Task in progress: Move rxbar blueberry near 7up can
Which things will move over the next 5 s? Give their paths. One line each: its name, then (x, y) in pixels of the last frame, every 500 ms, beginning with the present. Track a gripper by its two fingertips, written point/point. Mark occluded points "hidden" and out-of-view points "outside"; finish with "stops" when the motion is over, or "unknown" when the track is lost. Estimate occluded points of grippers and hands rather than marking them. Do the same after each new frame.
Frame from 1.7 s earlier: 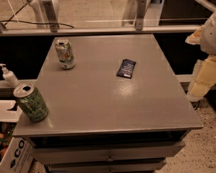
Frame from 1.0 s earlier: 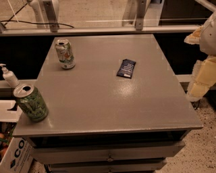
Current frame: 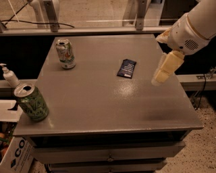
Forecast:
robot gripper: (155, 83)/(157, 39) (145, 82)/(149, 42) (143, 79)/(148, 41) (143, 75)/(149, 39) (139, 76)/(144, 43) (135, 79)/(140, 50) (129, 80)/(132, 54) (121, 75)/(123, 57) (122, 70)/(123, 62) (127, 68)/(127, 66) (128, 68)/(128, 66)

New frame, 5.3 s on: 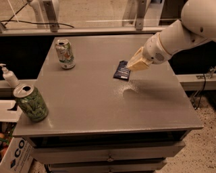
dark blue snack bar: (123, 70) (123, 70) (123, 70) (123, 70) (123, 70) (123, 70) (124, 70) (126, 72) (132, 73) (134, 74) (137, 75)
robot gripper: (128, 68)/(128, 66) (128, 72)/(128, 61) (127, 78)/(132, 49) (124, 75)/(132, 41) (118, 73)/(128, 40) (114, 78)/(124, 46) (113, 80)/(120, 54) (114, 77)/(117, 61) (116, 68)/(116, 66) (119, 67)/(118, 65) (123, 64)/(122, 62)

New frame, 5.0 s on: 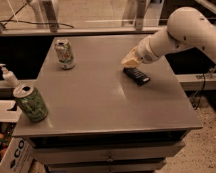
robot gripper: (123, 64)/(122, 62) (125, 55)/(124, 52) (125, 58)/(124, 56) (127, 65)/(128, 59) (129, 72)/(134, 53) (132, 79)/(140, 46) (136, 84)/(144, 45) (137, 85)/(144, 46) (139, 85)/(143, 46) (139, 85)/(141, 49) (139, 85)/(139, 52)

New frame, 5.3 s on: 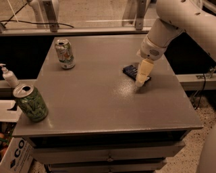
dark blue snack bar: (137, 75) (137, 75) (137, 77) (138, 78) (138, 78) (141, 69) (142, 61) (135, 56) (123, 53) (109, 52) (95, 52)
robot gripper: (139, 85)/(138, 54) (133, 84)/(133, 62) (131, 81)/(130, 68) (131, 81)/(131, 70) (132, 81)/(131, 70) (135, 68)/(134, 63) (137, 59)/(135, 56) (130, 54)/(129, 51) (118, 51)/(117, 48) (103, 51)/(103, 48) (90, 52)/(89, 49)

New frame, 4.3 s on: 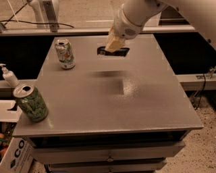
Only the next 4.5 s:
dark blue snack bar: (113, 51) (100, 52) (89, 54) (83, 57) (84, 59) (84, 61) (86, 64) (87, 67) stops
robot gripper: (108, 51)/(107, 48) (94, 52)/(94, 49) (84, 54)/(84, 51) (78, 58)/(78, 55) (79, 60)/(78, 57) (80, 61)/(79, 58) (81, 65)/(80, 55) (85, 74)/(81, 46) (90, 80)/(85, 42) (93, 80)/(89, 42)

